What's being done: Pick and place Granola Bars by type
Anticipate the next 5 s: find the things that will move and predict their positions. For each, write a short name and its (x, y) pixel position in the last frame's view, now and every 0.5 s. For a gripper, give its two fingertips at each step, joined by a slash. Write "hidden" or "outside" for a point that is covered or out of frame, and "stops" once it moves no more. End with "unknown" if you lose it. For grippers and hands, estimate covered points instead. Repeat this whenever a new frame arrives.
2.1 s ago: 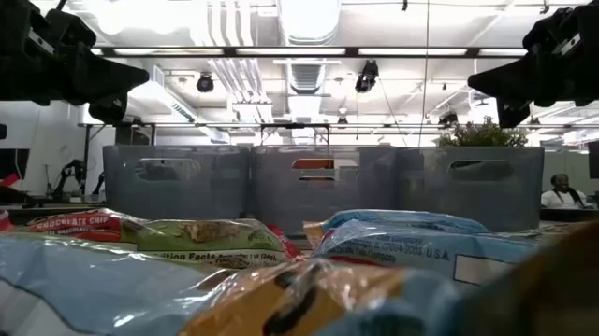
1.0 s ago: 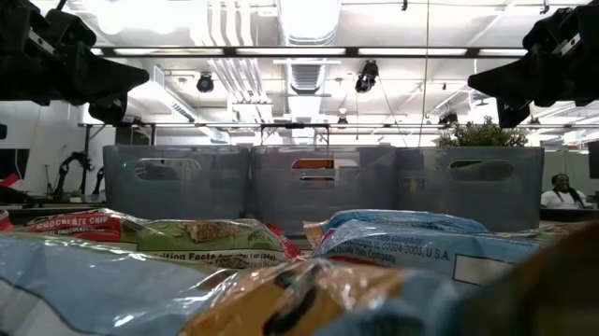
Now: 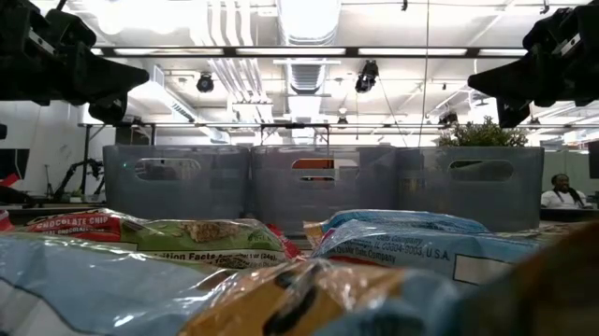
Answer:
robot's left gripper: (142, 81)/(142, 81) (142, 81)/(142, 81) (142, 81)/(142, 81) (142, 81)/(142, 81) (143, 69)/(143, 69) (143, 48)/(143, 48) (141, 25)/(141, 25) outside outside outside outside
robot's right gripper: (469, 82)/(469, 82) (468, 83)/(468, 83) (469, 83)/(469, 83) (469, 82)/(469, 82) (469, 82)/(469, 82) (469, 65)/(469, 65) (473, 35)/(473, 35) (481, 4)/(481, 5) outside outside outside

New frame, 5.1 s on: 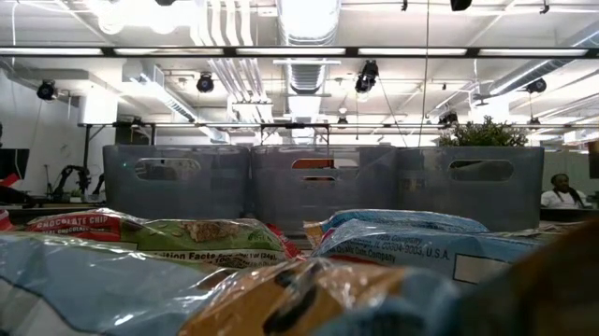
robot's right gripper: outside outside outside outside outside outside outside outside outside (373, 18)/(381, 31) (362, 71)/(373, 81)

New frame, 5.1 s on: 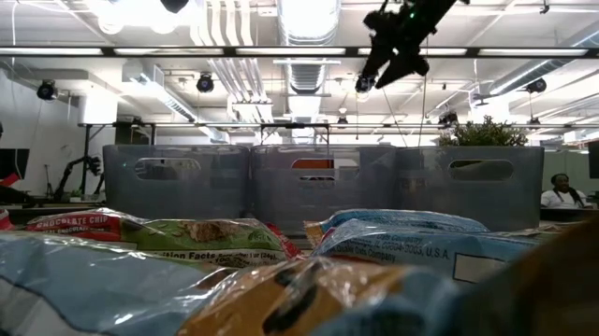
robot's right gripper: (363, 82)/(374, 90) (359, 135)/(371, 140) (361, 171)/(372, 174) (364, 193)/(375, 195) (370, 210)/(380, 211) (372, 217)/(382, 218) (373, 221)/(382, 221) (377, 221)/(380, 221) (378, 219)/(379, 219) (382, 180)/(383, 180) (392, 124)/(394, 125)

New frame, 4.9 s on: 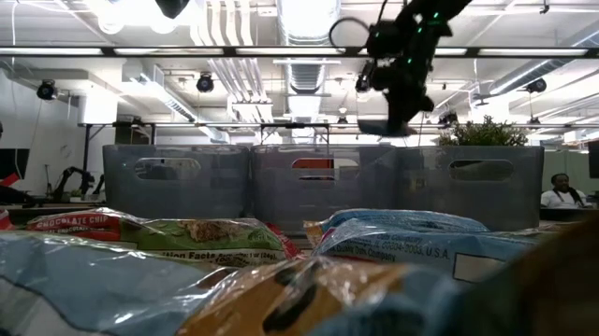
blue and orange granola bar: (387, 128) (393, 100) (394, 87) (400, 71) (413, 57) (427, 94) (440, 124) (449, 144) (459, 164) (465, 181) (466, 195)
robot's right gripper: (390, 133)/(392, 134) (398, 105)/(399, 106) (397, 94)/(399, 97) (404, 72)/(405, 75) (416, 61)/(420, 65) (442, 104)/(447, 106) (429, 134)/(435, 136) (447, 159)/(453, 161) (452, 168)/(459, 170) (458, 178)/(465, 180) (458, 178)/(465, 180)

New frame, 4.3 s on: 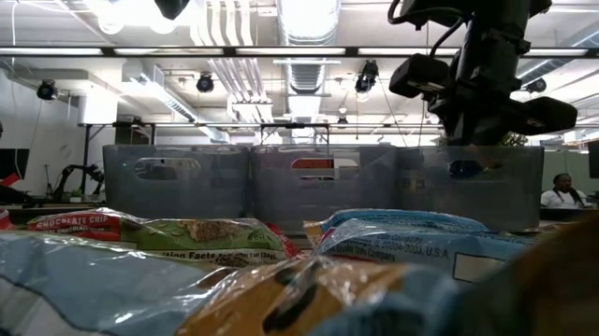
blue and orange granola bar: (464, 175) (465, 189) (466, 203) (467, 214) stops
robot's right gripper: (456, 174)/(463, 176) (458, 178)/(465, 180) (457, 178)/(464, 180) (449, 176)/(471, 182) (448, 176)/(472, 182) (457, 177)/(458, 177) (387, 92)/(387, 92) (345, 39)/(345, 39) (375, 21)/(375, 21) (391, 8)/(391, 8) (392, 13)/(392, 13)

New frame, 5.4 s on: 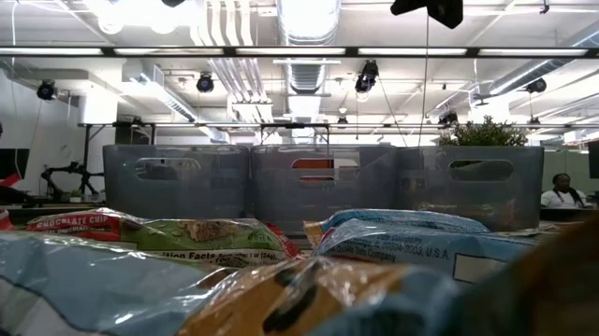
green and red chocolate chip granola bar: (163, 239) (163, 239) (163, 239) (163, 239) (163, 239) (163, 239) (163, 239) (163, 239) (163, 239) (163, 239) (182, 238)
robot's left gripper: outside outside outside outside outside outside (145, 58)/(163, 11) (144, 115)/(153, 78) (116, 192)/(115, 181) (87, 215)/(74, 211) (124, 214)/(117, 212)
robot's right gripper: (392, 13)/(392, 13) (392, 13)/(392, 13) (393, 14)/(393, 14) (405, 26)/(405, 26) stops

